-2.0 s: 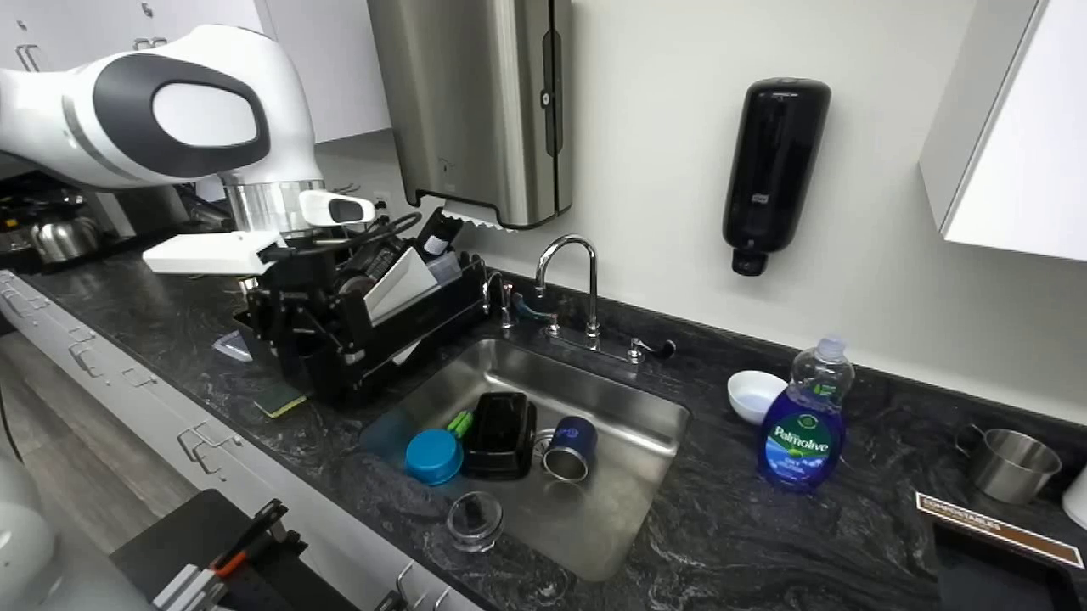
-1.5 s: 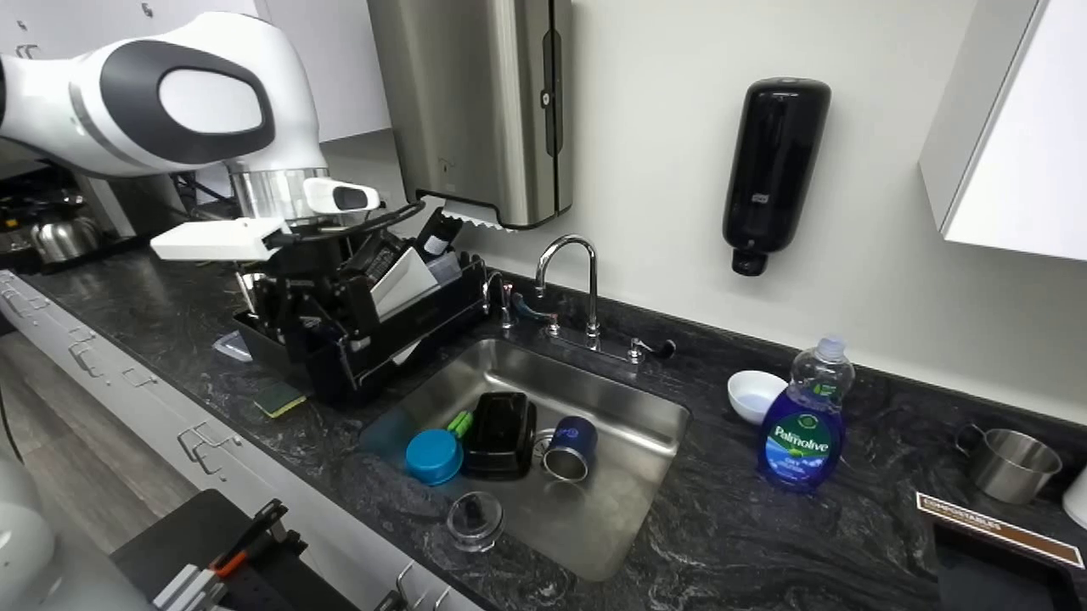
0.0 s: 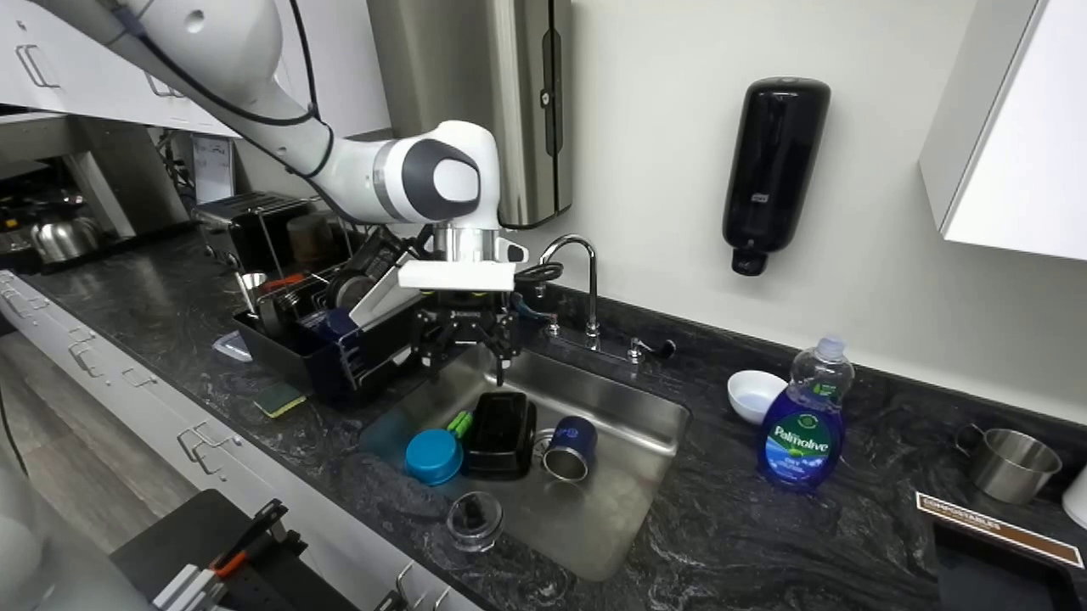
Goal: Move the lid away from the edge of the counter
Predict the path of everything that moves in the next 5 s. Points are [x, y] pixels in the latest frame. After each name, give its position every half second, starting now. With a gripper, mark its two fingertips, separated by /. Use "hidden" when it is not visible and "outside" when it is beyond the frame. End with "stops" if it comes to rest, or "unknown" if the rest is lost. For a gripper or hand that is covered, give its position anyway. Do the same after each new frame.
gripper: [500, 382]/[440, 382] [543, 384]/[491, 391] [559, 405]/[515, 413] [572, 430]/[531, 438] [557, 455]/[519, 459] [542, 468]/[503, 466] [527, 476]/[488, 468] [521, 484]/[484, 475] [521, 485]/[484, 476] [520, 489]/[483, 480] [526, 495]/[490, 486]

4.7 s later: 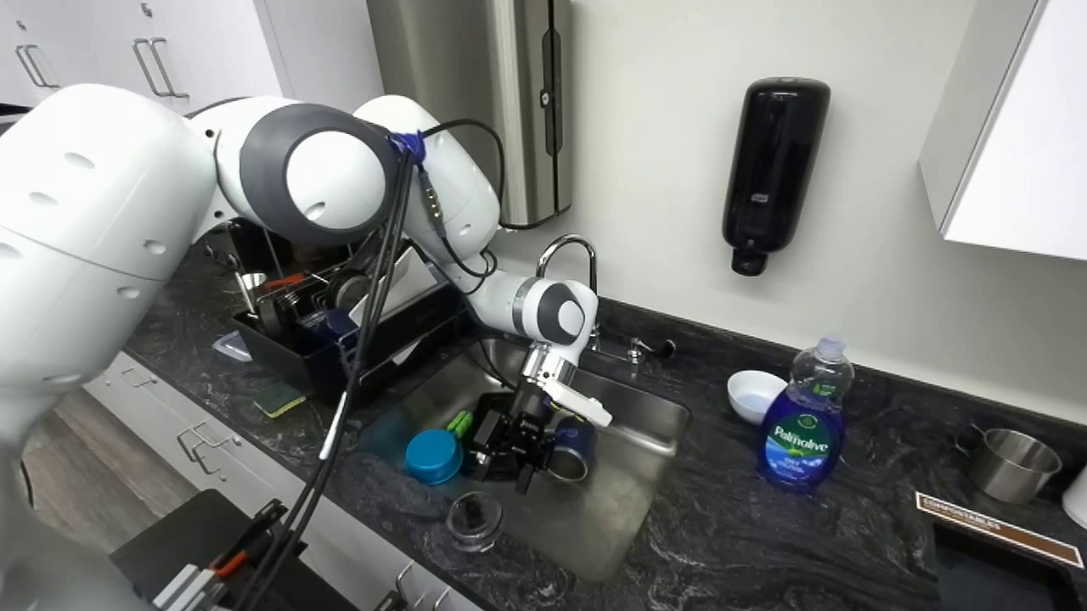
gripper: [521, 492]/[484, 482] [527, 498]/[492, 489] [519, 508]/[484, 492] [513, 512]/[479, 493] [503, 516]/[472, 496] [491, 514]/[475, 504] [487, 513]/[477, 507] [492, 503]/[483, 497] [496, 497]/[486, 492] [506, 500]/[495, 495] [511, 492]/[499, 487]

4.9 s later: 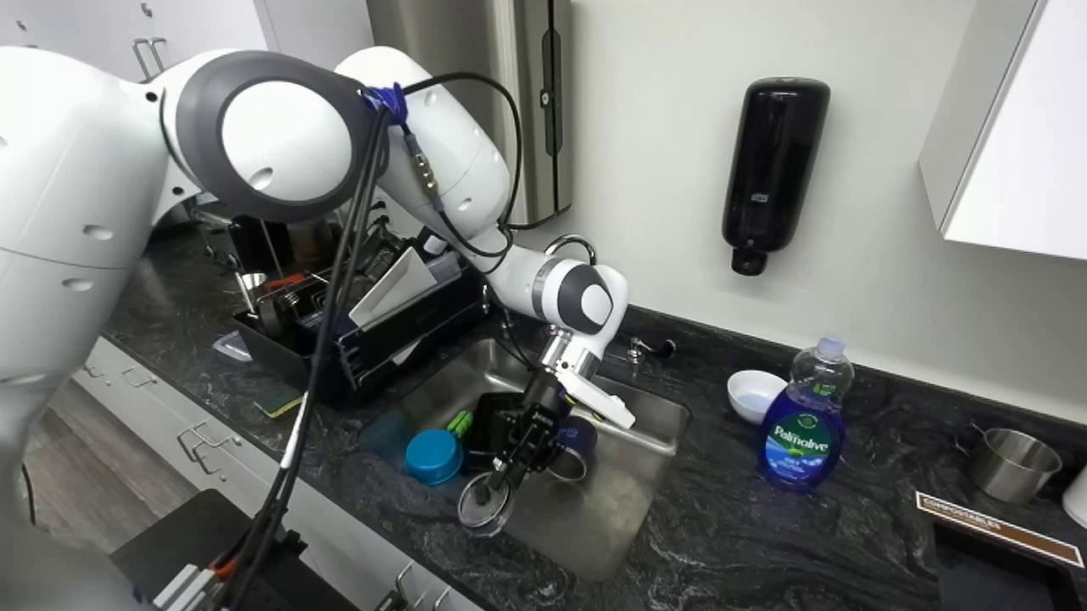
clear plastic lid: [484, 504] [482, 494] [480, 485] stops
gripper: [511, 494]/[498, 490] [513, 478]/[499, 474] [506, 468]/[491, 465] stops

